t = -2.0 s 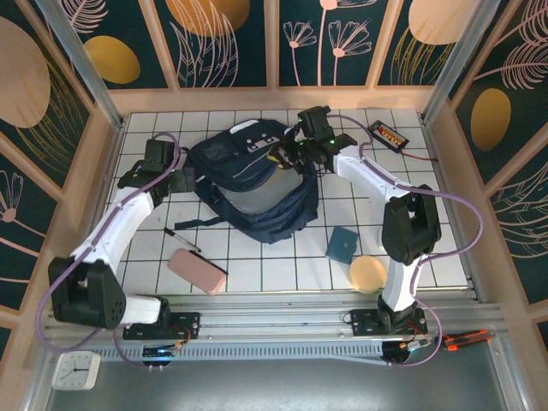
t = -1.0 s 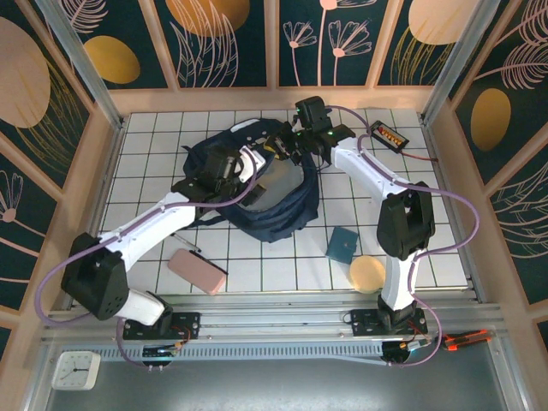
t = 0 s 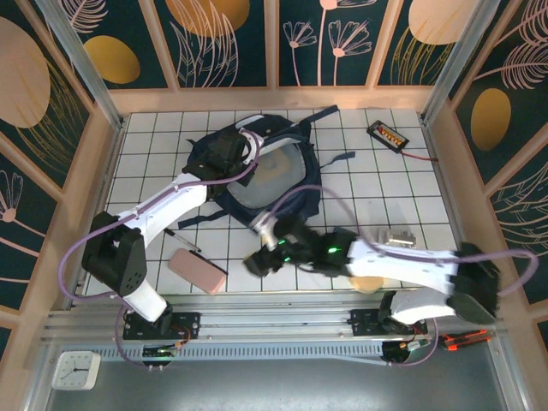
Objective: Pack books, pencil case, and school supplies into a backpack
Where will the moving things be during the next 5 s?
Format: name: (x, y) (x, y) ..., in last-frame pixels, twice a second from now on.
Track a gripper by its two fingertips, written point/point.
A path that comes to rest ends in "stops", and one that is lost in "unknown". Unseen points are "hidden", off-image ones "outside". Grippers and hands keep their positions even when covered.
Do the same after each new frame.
pink pencil case: (197, 271) (197, 271) (196, 272) (195, 273) (196, 270) (212, 249) (245, 220) (283, 192) (274, 182) (258, 178) (258, 178)
black pen: (208, 262) hidden hidden hidden hidden (214, 253) stops
robot's left gripper: (247, 158)/(249, 160) (244, 160)/(246, 161) (241, 160)/(243, 161) (240, 161)/(242, 163) (239, 162)/(241, 163) (238, 160)/(241, 161) (238, 150)/(240, 151) (240, 156)/(243, 156) (243, 156)/(245, 157) stops
robot's right gripper: (244, 257)/(260, 237) (200, 282)/(211, 251) (192, 285)/(200, 254) (193, 286)/(199, 258) (195, 278)/(200, 257) (207, 261)/(214, 240) (259, 245)/(275, 230) (282, 190)/(300, 192) (255, 167)/(273, 175) (275, 149)/(300, 158) (329, 222)/(360, 235)

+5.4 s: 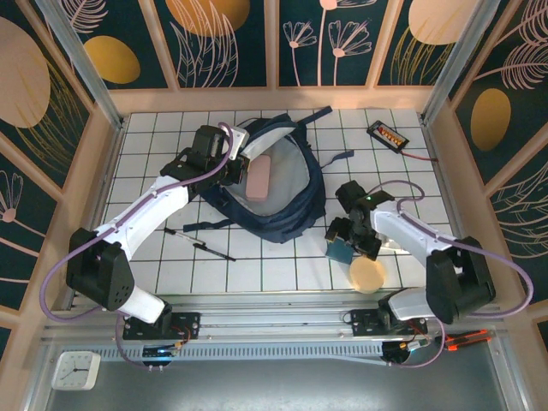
small teal wallet: (342, 245) (341, 245) (340, 240) (326, 221) (297, 190) (277, 174) hidden hidden hidden hidden hidden
robot's left gripper: (245, 159)/(247, 160) (245, 159)/(247, 160) (245, 159)/(247, 160) (245, 159)/(247, 160) (245, 159)/(247, 160) (246, 158)/(248, 158) (243, 152)/(260, 158) (221, 171)/(250, 177) (188, 182)/(211, 169) (194, 176)/(208, 161) (200, 174)/(211, 160)
robot's right gripper: (333, 239)/(363, 251) (326, 236)/(355, 245) (327, 234)/(351, 241) (329, 212)/(351, 220) (300, 167)/(318, 180) (265, 159)/(283, 174) (283, 155)/(303, 172) (293, 190)/(314, 207) (276, 193)/(296, 208) (280, 190)/(297, 204) (281, 189)/(298, 203)

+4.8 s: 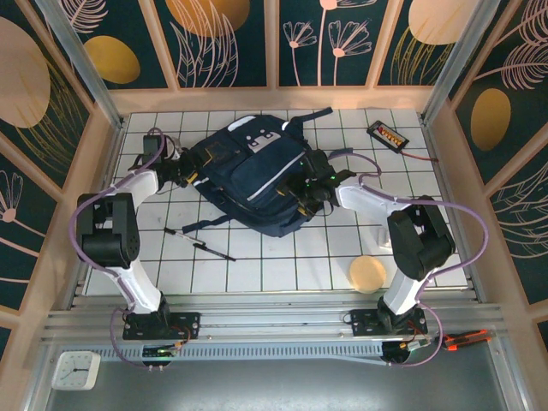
navy blue backpack: (255, 173) (256, 172) (259, 171) (263, 174) (266, 175) (270, 176) stops
robot's left gripper: (197, 172)/(209, 157) (202, 169)/(211, 156) (210, 160)/(210, 160) (211, 164)/(211, 163) (221, 160)/(221, 160) (222, 161)/(222, 160) stops
robot's right gripper: (281, 189)/(298, 203) (281, 189)/(297, 203) (288, 188)/(302, 199) (318, 157)/(329, 167) (277, 158)/(293, 165) (242, 185)/(253, 190) (232, 181)/(241, 186) (232, 193)/(244, 198) (230, 191)/(242, 197) (235, 194)/(244, 198) (244, 201)/(248, 202)

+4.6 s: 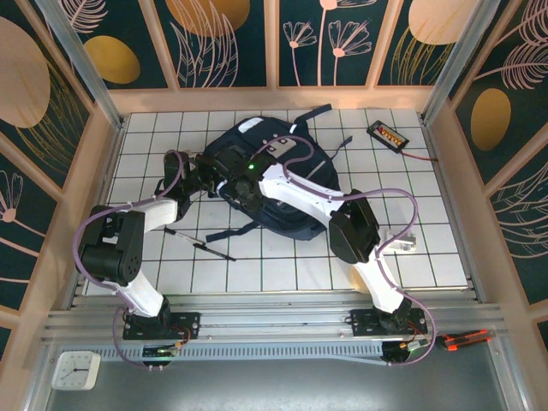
robot's left gripper: (226, 161)/(226, 160) (226, 161)/(226, 160) (226, 160)/(226, 160) (226, 160)/(226, 160) (226, 160)/(226, 160) (226, 160)/(226, 160) (227, 160)/(227, 159) (228, 161)/(228, 161) (228, 161)/(228, 160) (226, 158)/(226, 158) (216, 137)/(216, 137)
robot's right gripper: (236, 195)/(245, 199) (246, 201)/(247, 201) (238, 184)/(266, 197) (232, 182)/(247, 187) (237, 193)/(251, 196) (235, 192)/(247, 195) (239, 193)/(247, 195) (249, 197)/(250, 197) (272, 215)/(273, 215) (295, 217)/(295, 217) (283, 207)/(283, 207)

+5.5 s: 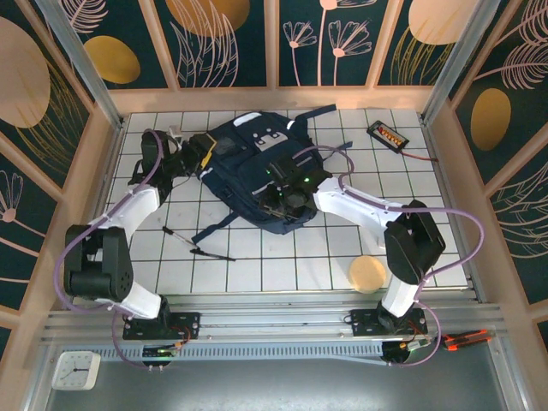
robot's left gripper: (211, 152)/(215, 141) (231, 195)/(238, 183) (236, 196)/(241, 186) (244, 190)/(244, 190) (247, 175)/(248, 174) (248, 170)/(248, 169) (248, 169)/(248, 168) (246, 169)/(246, 169) (237, 167)/(237, 166) (210, 149)/(219, 128) (212, 182)/(219, 160)
robot's right gripper: (263, 205)/(272, 208) (265, 200)/(280, 207) (271, 196)/(286, 204) (266, 191)/(292, 203) (254, 190)/(275, 196) (264, 192)/(278, 196) (273, 197)/(273, 197) (284, 199)/(284, 199) (299, 188)/(299, 188) (249, 192)/(249, 192) (245, 183)/(245, 183)

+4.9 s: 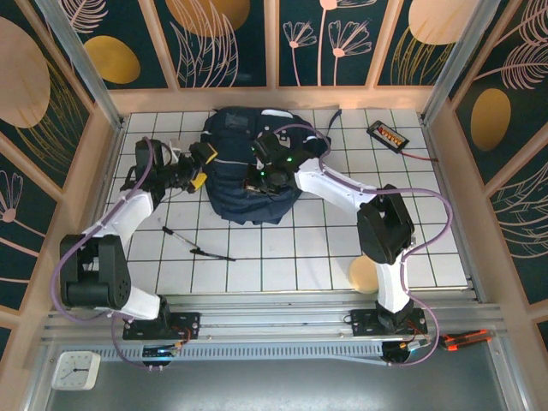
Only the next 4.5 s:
navy blue backpack: (259, 164) (258, 164) (257, 164) (257, 163) (257, 162) (254, 161) (253, 161) (250, 161) (247, 161) (245, 160)
robot's left gripper: (207, 174)/(216, 152) (228, 191)/(230, 166) (230, 187)/(231, 171) (233, 182)/(233, 182) (229, 180)/(229, 179) (220, 173)/(220, 173) (219, 174)/(219, 174) (219, 176)/(219, 175) (215, 179)/(217, 172) (217, 176)/(222, 154)
robot's right gripper: (246, 184)/(246, 184) (242, 185)/(242, 185) (239, 186)/(240, 186) (242, 187)/(242, 187) (291, 178)/(291, 178) (296, 167)/(305, 169) (274, 177)/(287, 180) (267, 170)/(279, 176) (269, 165)/(269, 165) (263, 152)/(263, 152)

